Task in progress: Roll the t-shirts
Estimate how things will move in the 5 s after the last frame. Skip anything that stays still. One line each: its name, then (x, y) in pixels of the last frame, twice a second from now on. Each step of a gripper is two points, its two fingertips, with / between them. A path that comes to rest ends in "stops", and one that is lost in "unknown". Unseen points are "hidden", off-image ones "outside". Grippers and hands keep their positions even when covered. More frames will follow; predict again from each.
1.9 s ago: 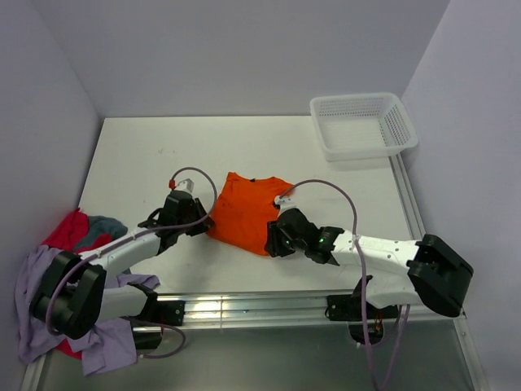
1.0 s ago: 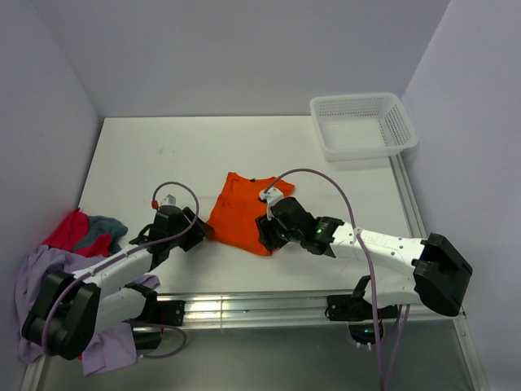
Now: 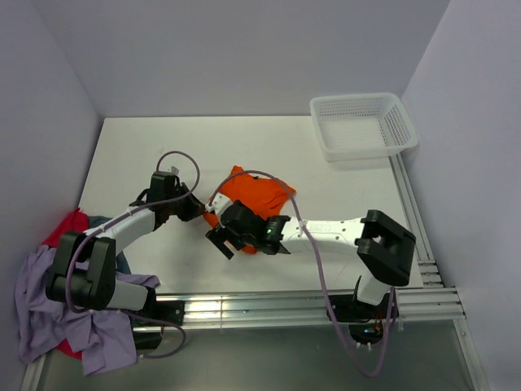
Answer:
robot's left gripper: (208, 210)/(208, 210) (209, 209)/(209, 209) (205, 208)/(205, 208) (203, 209)/(204, 208) (189, 211)/(204, 198) (185, 211)/(200, 199) (197, 211)/(211, 201) (202, 211)/(209, 205) (189, 209)/(205, 196) (191, 222)/(205, 210) (198, 213)/(207, 204)
robot's right gripper: (222, 245)/(239, 224) (220, 240)/(236, 220) (221, 235)/(234, 219) (229, 225)/(229, 225) (226, 229)/(226, 229) (224, 221)/(224, 221) (229, 227)/(229, 227) (227, 226)/(227, 226) stops

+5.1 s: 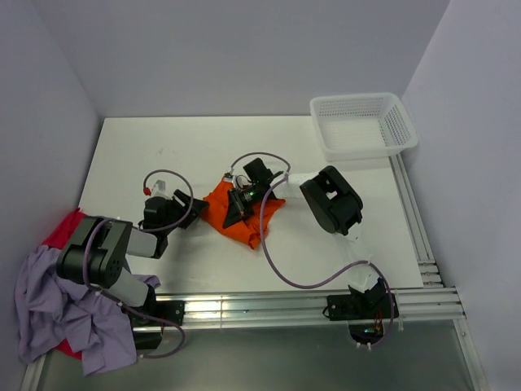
orange t-shirt: (241, 213) (243, 214) (239, 215) (235, 217) (232, 222) (231, 225) stops
robot's left gripper: (200, 212)/(208, 203) (205, 208)/(206, 208) (200, 204)/(201, 204) (197, 207)/(198, 206) (197, 208)/(197, 208) (187, 212)/(199, 202) (189, 214)/(200, 205) (193, 216)/(203, 207) (199, 210)/(205, 204) (192, 213)/(204, 203) (198, 215)/(206, 208)
robot's right gripper: (224, 228)/(224, 228) (224, 230)/(224, 230) (218, 228)/(227, 226) (223, 246)/(237, 238) (232, 253)/(233, 253) (236, 258)/(236, 258) stops

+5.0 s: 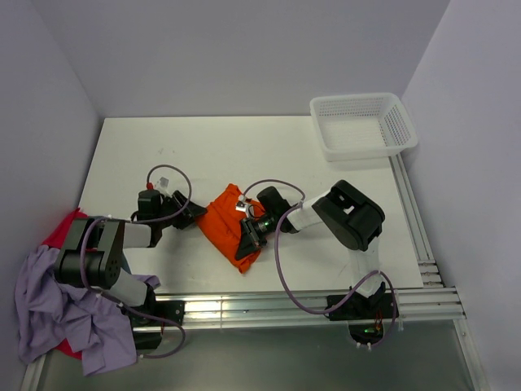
orange t-shirt: (232, 226) (232, 226) (232, 226) (234, 225) (236, 225) stops
robot's left gripper: (200, 215)/(206, 210) (204, 211)/(204, 211) (202, 210)/(202, 210) (201, 210)/(201, 210) (201, 210)/(201, 210) (201, 210)/(201, 210) (204, 210)/(204, 210) (206, 205)/(206, 205) (199, 209)/(212, 196) (195, 214)/(209, 202) (195, 221)/(208, 210)
robot's right gripper: (236, 258)/(237, 258) (235, 257)/(238, 257) (236, 252)/(250, 245) (213, 248)/(233, 227) (205, 261)/(221, 238) (211, 254)/(226, 233) (215, 243)/(228, 226) (226, 236)/(228, 234) (230, 233)/(231, 232) (224, 239)/(225, 239) (224, 238)/(225, 239)

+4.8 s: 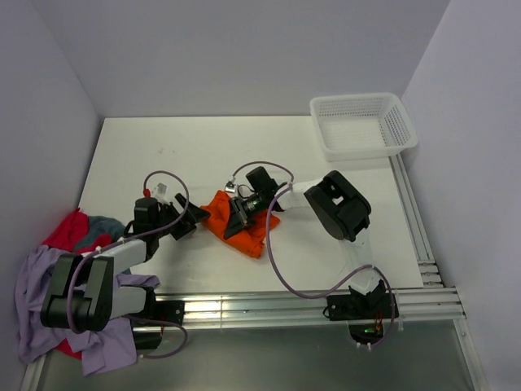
robot's left gripper: (195, 225)/(209, 213) (197, 215)/(210, 204) (204, 204)/(204, 204) (193, 215)/(211, 202) (201, 220)/(216, 208) (205, 211)/(207, 210) (205, 210)/(206, 209) (207, 209)/(209, 208) (209, 208)/(210, 208) (210, 206)/(213, 204) (196, 202)/(214, 192)
robot's right gripper: (224, 238)/(225, 238) (224, 238)/(225, 238) (225, 239)/(226, 239) (226, 238)/(227, 238) (226, 238)/(227, 238) (219, 237)/(229, 235) (228, 243)/(243, 229) (244, 248)/(247, 245) (247, 250)/(247, 250) (251, 247)/(251, 247) (256, 248)/(256, 248)

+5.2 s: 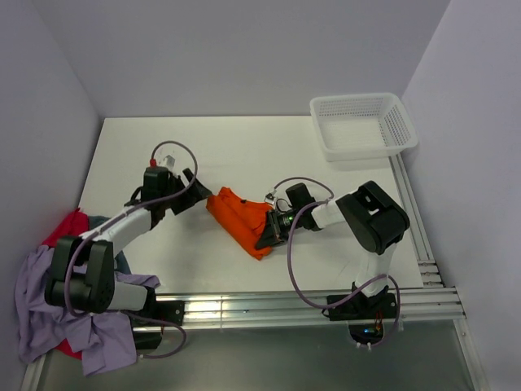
robot's left gripper: (194, 203)/(211, 192) (196, 213)/(209, 205) (203, 209)/(209, 204) (206, 196)/(213, 191) (196, 209)/(209, 198) (203, 214)/(211, 203) (209, 209)/(215, 202) (214, 197)/(215, 196) (212, 201)/(213, 200) stops
robot's right gripper: (256, 248)/(256, 248) (256, 248)/(256, 248) (256, 247)/(256, 247) (256, 247)/(256, 247) (256, 247)/(256, 247) (256, 247)/(256, 247) (256, 247)/(256, 247) (254, 244)/(257, 246) (247, 232)/(264, 225) (231, 240)/(246, 218) (232, 239)/(239, 219)

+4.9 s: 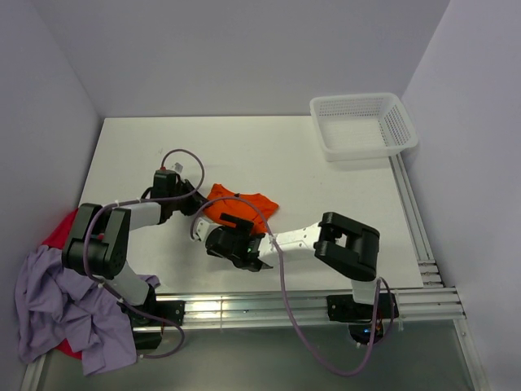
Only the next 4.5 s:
orange t-shirt: (241, 212) (240, 210) (236, 212) (236, 219) (236, 224) (237, 223) (237, 223) (238, 226) stops
robot's left gripper: (210, 205)/(211, 204) (210, 204)/(211, 203) (204, 204)/(208, 201) (195, 208)/(209, 198) (194, 213)/(209, 203) (191, 217)/(208, 206) (203, 209)/(213, 201) (214, 213)/(216, 212) (209, 222)/(212, 221) (211, 219)/(213, 217)
robot's right gripper: (232, 240)/(240, 220) (236, 224)/(237, 221) (233, 222)/(234, 220) (228, 229)/(230, 227) (235, 229)/(236, 229) (235, 229)/(237, 230) (235, 230)/(237, 230) (239, 229)/(241, 229) (248, 214)/(266, 211) (272, 227)/(290, 232)

